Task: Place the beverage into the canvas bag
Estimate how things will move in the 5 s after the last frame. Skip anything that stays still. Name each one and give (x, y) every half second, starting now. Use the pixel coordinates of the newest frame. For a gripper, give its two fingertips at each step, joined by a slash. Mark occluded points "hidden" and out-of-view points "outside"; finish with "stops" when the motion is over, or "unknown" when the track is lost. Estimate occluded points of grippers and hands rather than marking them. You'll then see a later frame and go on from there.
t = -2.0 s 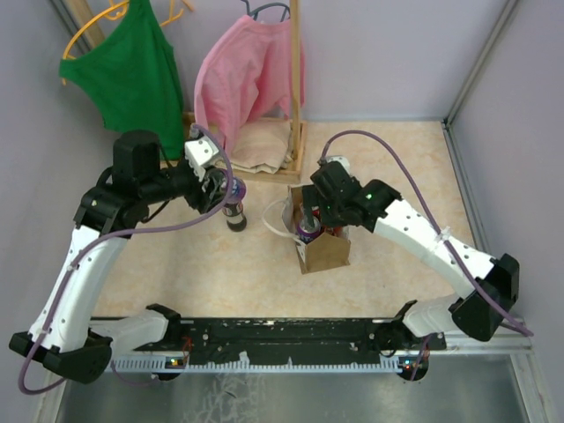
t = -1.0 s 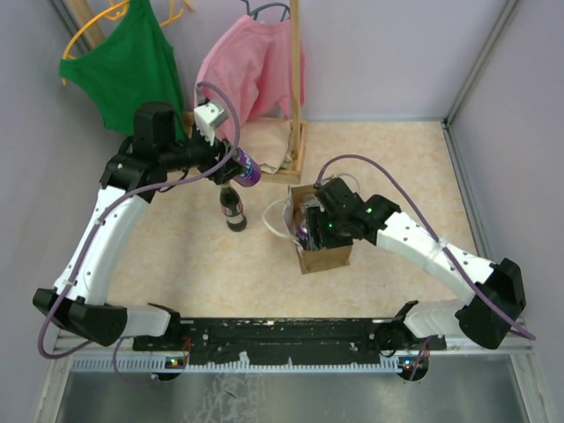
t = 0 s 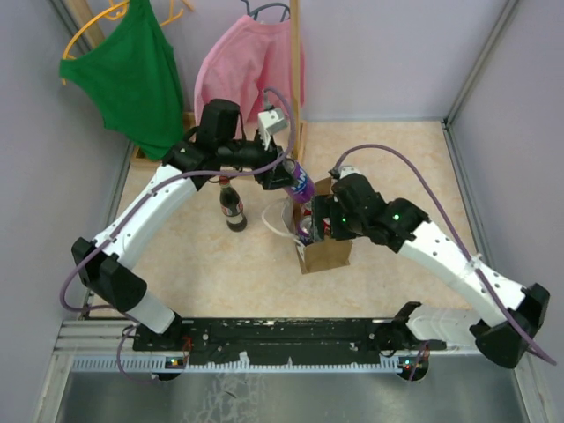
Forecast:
purple soda can: (298, 182) (312, 202) (326, 218) (329, 230) (330, 233) (330, 234) (330, 236) (330, 239) stops
robot's left gripper: (290, 165)/(298, 181) (308, 187)/(315, 202) (322, 202)/(327, 219) (327, 217)/(329, 236) (328, 224)/(331, 242) (328, 225)/(332, 242) (331, 230)/(335, 247) (332, 231)/(337, 249) (333, 233)/(338, 250) (333, 232)/(338, 254) (328, 204)/(338, 228)
robot's right gripper: (312, 232)/(341, 228) (342, 209)/(373, 211) (351, 216)/(382, 220) (351, 218)/(383, 221) (352, 219)/(384, 223) (352, 221)/(383, 225) (355, 223)/(387, 226) (355, 223)/(387, 227) (355, 223)/(387, 227) (355, 223)/(387, 227) (351, 223)/(383, 226)

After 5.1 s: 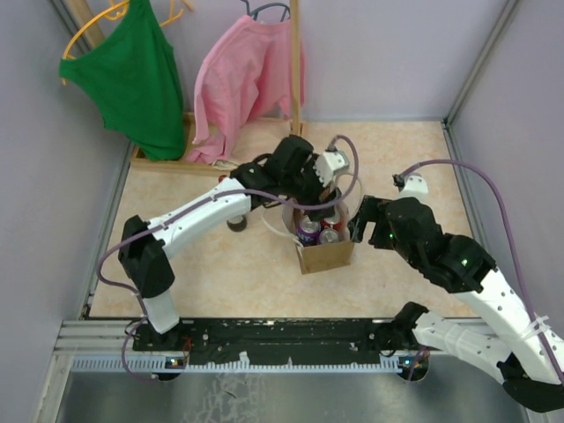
robot's left gripper: (319, 189)/(332, 211) (224, 131)/(246, 143) (214, 175)/(234, 188) (218, 173)/(233, 186) (220, 179)/(232, 189) (220, 184)/(231, 194) (221, 189)/(231, 198) (225, 188)/(232, 194) (226, 189)/(237, 199) (228, 187)/(235, 194) (227, 188)/(234, 194)
robot's right gripper: (350, 222)/(381, 226) (343, 222)/(376, 226) (335, 216)/(367, 218) (332, 216)/(364, 218) (334, 218)/(366, 221) (333, 219)/(366, 222) stops

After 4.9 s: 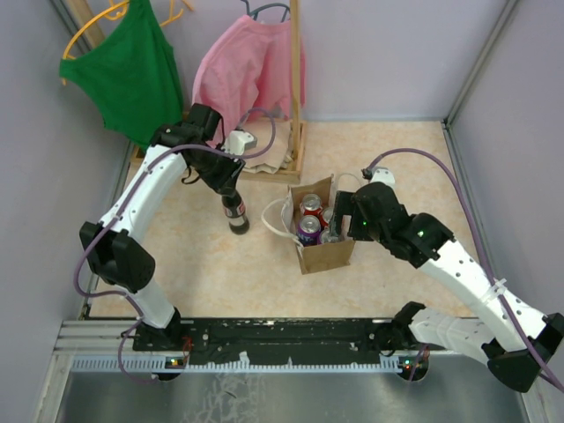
glass cola bottle: (234, 208) (239, 192) (253, 182) (266, 173) (272, 171) (273, 166) (273, 161) (282, 166) (290, 169) (297, 173) (301, 186)
robot's left gripper: (228, 188)/(234, 195) (233, 163)/(240, 170) (247, 158)/(253, 165) (264, 151)/(271, 158) (269, 147)/(275, 155) (270, 139)/(276, 147) (271, 133)/(277, 141) (281, 137)/(287, 145) (290, 142)/(295, 150) (296, 147)/(300, 156) (299, 159)/(303, 167)
robot's right gripper: (331, 223)/(364, 225) (329, 223)/(363, 225) (329, 224)/(363, 226) (329, 224)/(362, 225) (329, 225)/(362, 226) (328, 225)/(361, 227) (326, 225)/(360, 227) (326, 225)/(359, 227) (326, 225)/(359, 226) (325, 223)/(358, 224) (323, 208)/(356, 208)

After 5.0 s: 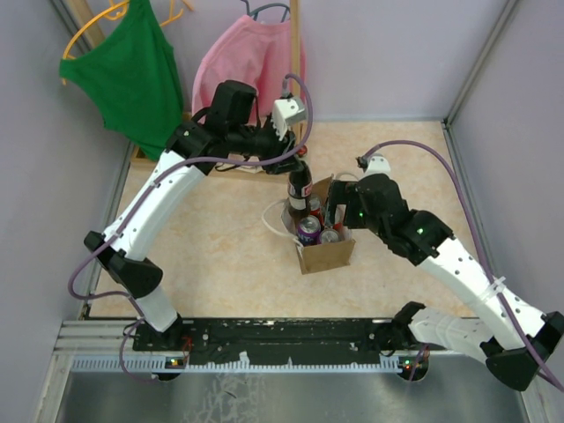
glass cola bottle: (300, 185) (305, 200) (308, 210) (309, 217) (308, 225) (309, 230) (310, 233) (312, 236) stops
robot's left gripper: (299, 159)/(303, 167) (306, 171)/(309, 179) (307, 183)/(309, 191) (309, 194)/(311, 202) (306, 205)/(309, 213) (307, 216)/(309, 224) (309, 225)/(310, 234) (310, 229)/(311, 238) (314, 226)/(315, 235) (303, 222)/(308, 241) (287, 206)/(298, 237)
robot's right gripper: (323, 208)/(356, 208) (324, 211)/(357, 212) (324, 213)/(357, 214) (326, 216)/(359, 217) (327, 216)/(359, 217) (328, 217)/(361, 219) (331, 220)/(364, 222) stops

